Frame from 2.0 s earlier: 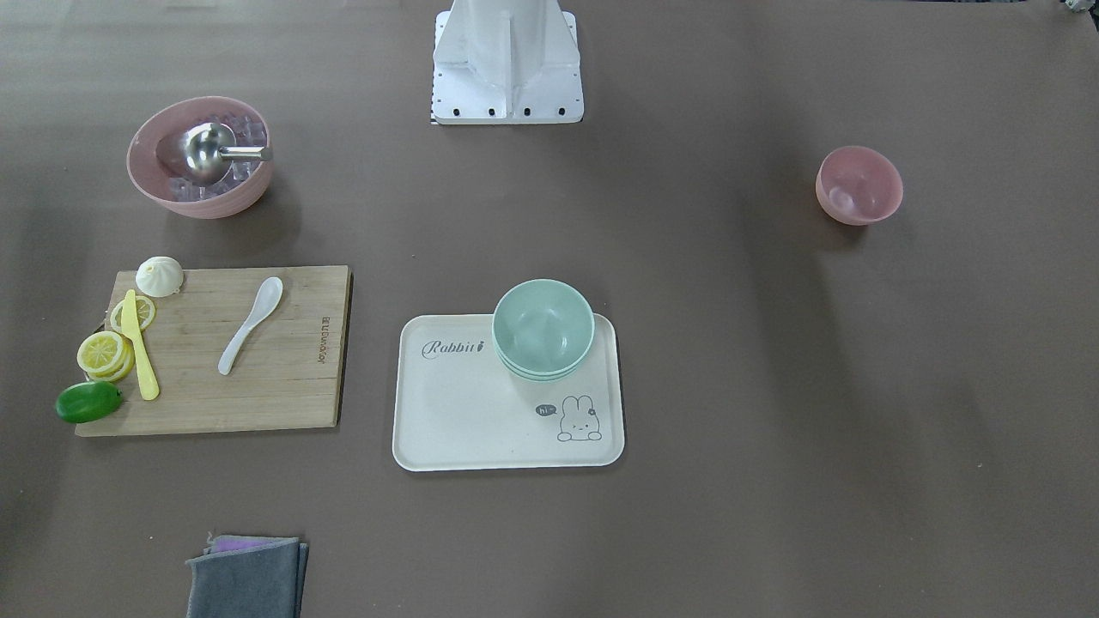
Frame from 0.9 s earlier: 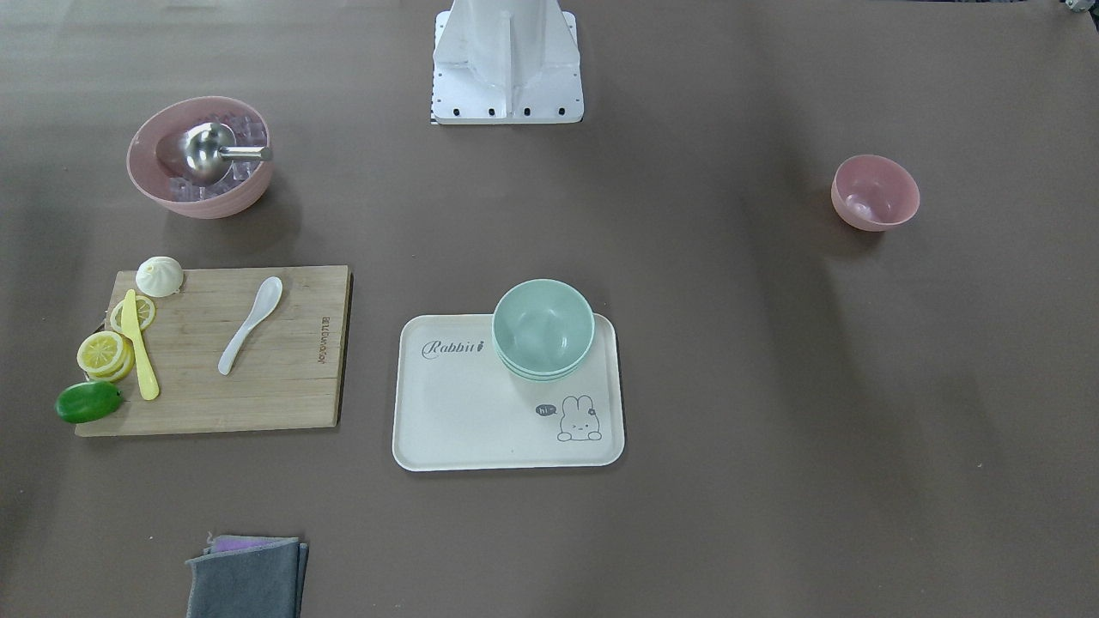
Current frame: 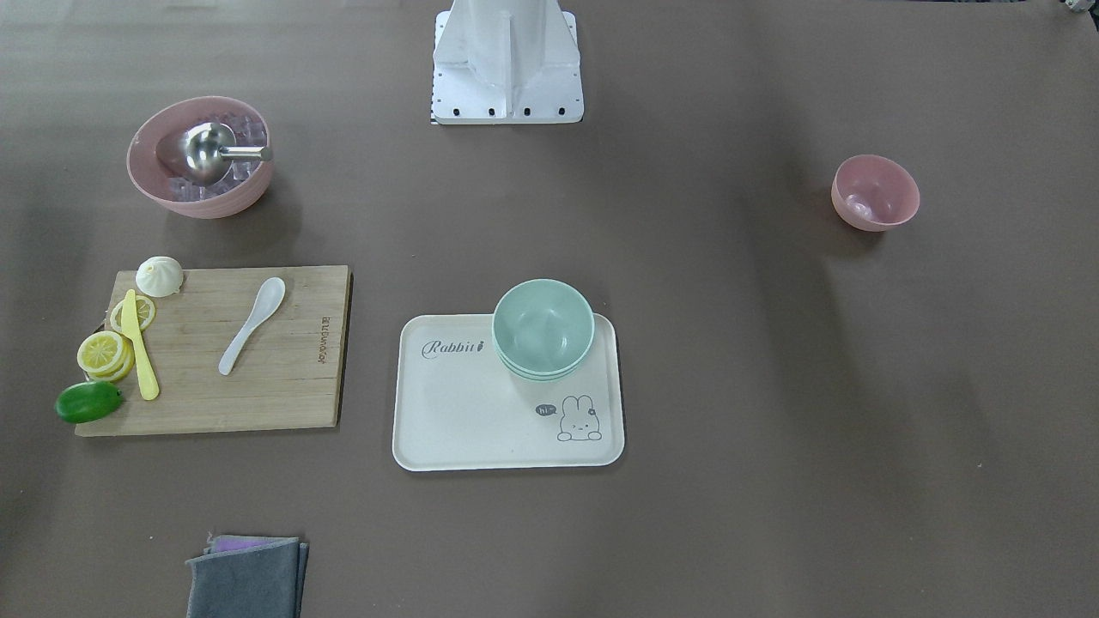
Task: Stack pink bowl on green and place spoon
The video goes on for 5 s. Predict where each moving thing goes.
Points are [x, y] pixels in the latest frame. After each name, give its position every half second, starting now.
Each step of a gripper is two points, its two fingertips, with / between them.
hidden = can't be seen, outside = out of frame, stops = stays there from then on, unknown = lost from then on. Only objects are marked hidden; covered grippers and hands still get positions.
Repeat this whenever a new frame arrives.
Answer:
small pink bowl: [876, 192] [876, 192] [876, 192] [876, 192] [876, 192] [876, 192] [876, 192] [876, 192] [858, 202] [821, 221] [769, 245]
robot's left gripper: outside outside outside outside outside/[1073, 221] [1063, 227]/[1012, 217] [1017, 226]/[964, 216] [949, 215]/[898, 199] [923, 207]/[889, 194] [891, 213]/[888, 212] [805, 260]/[803, 260]
robot's right gripper: outside outside outside outside outside outside [45, 321]/outside [129, 324]/[61, 341] [143, 330]/[76, 346] [159, 336]/[92, 350] [216, 329]/[154, 333]

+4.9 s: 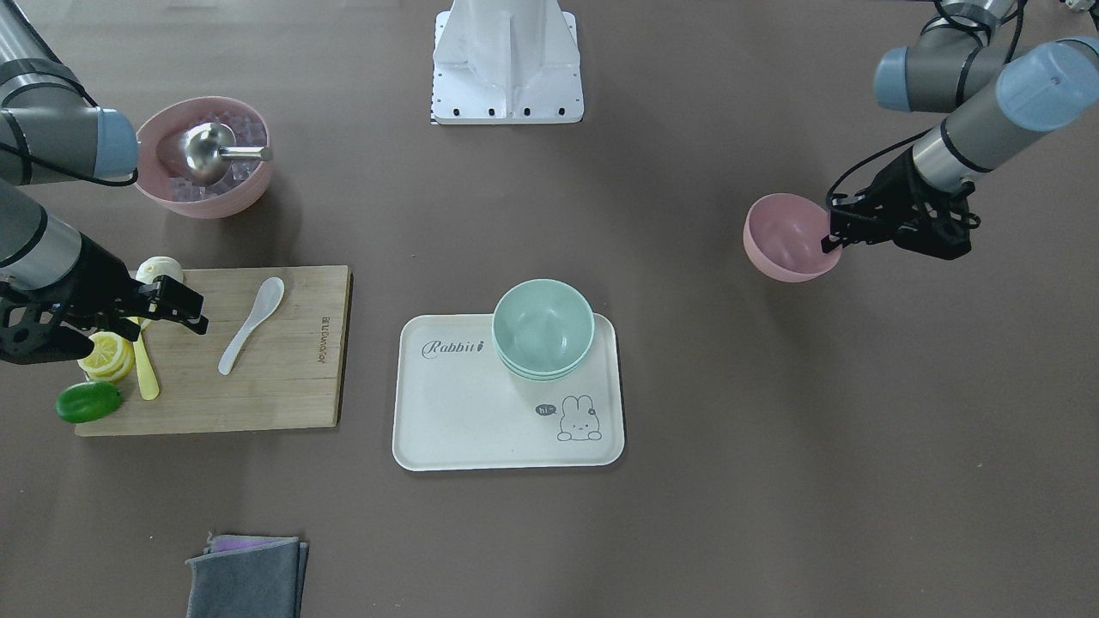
small pink bowl: [792, 237] [670, 280] [577, 312] [564, 316] [551, 320] stops
white spoon: [254, 321] [254, 321] [254, 321] [254, 321] [254, 321] [258, 322] [267, 326] [415, 321] [538, 318] [533, 331] [528, 344]
robot's left gripper: [828, 251]/[825, 250] [709, 284]/[706, 284] [613, 312]/[610, 313] [588, 308]/[584, 308] [586, 306]/[582, 306] [612, 305]/[571, 308] [648, 300]/[584, 304] [783, 271]/[719, 264] [849, 268]/[785, 256] [862, 271]/[799, 260] [990, 259]/[923, 243]
robot's right gripper: [205, 332]/[142, 337] [261, 322]/[204, 321] [282, 323]/[228, 322] [285, 324]/[231, 322] [285, 325]/[234, 323] [270, 332]/[246, 331] [283, 338]/[269, 337] [451, 333]/[437, 331] [562, 330]/[548, 327] [529, 348]/[473, 338] [237, 358]/[168, 359]

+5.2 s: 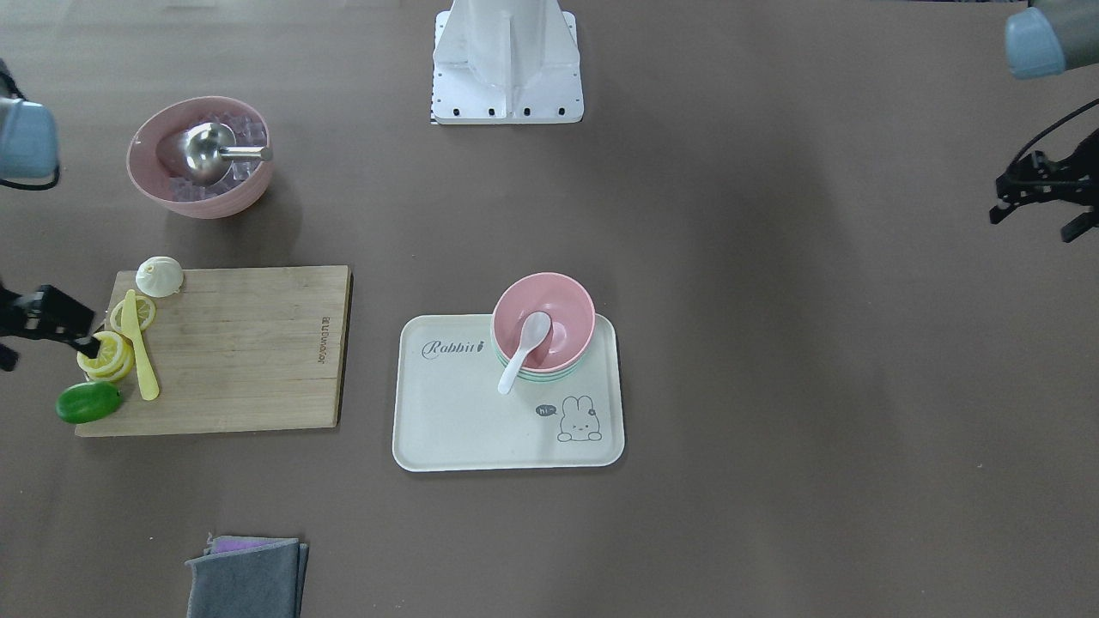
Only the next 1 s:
robot's left gripper: [1058, 240]/[991, 222] outside/[1066, 167] outside/[1077, 171]
robot's right gripper: [100, 353]/[24, 363] outside outside

